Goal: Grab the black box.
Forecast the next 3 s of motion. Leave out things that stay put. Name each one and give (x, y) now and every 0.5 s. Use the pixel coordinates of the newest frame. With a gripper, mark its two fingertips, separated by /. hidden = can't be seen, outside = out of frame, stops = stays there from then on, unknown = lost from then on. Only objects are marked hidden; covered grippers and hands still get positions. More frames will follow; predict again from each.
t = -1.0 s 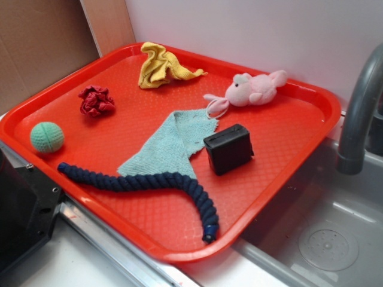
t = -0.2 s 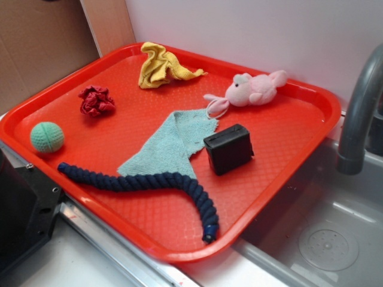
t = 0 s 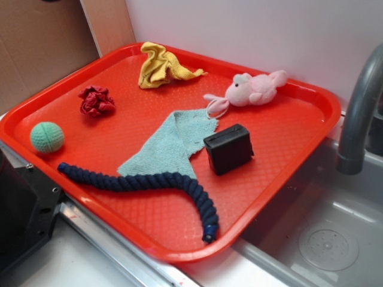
black box: (229, 149) (229, 149) (229, 149) (229, 149) (229, 149) (212, 131) hidden
robot's right gripper: outside outside (144, 63)/(172, 87) (205, 121)/(235, 144) (224, 149)/(249, 172) (213, 143)/(228, 158) (123, 40)/(136, 40)

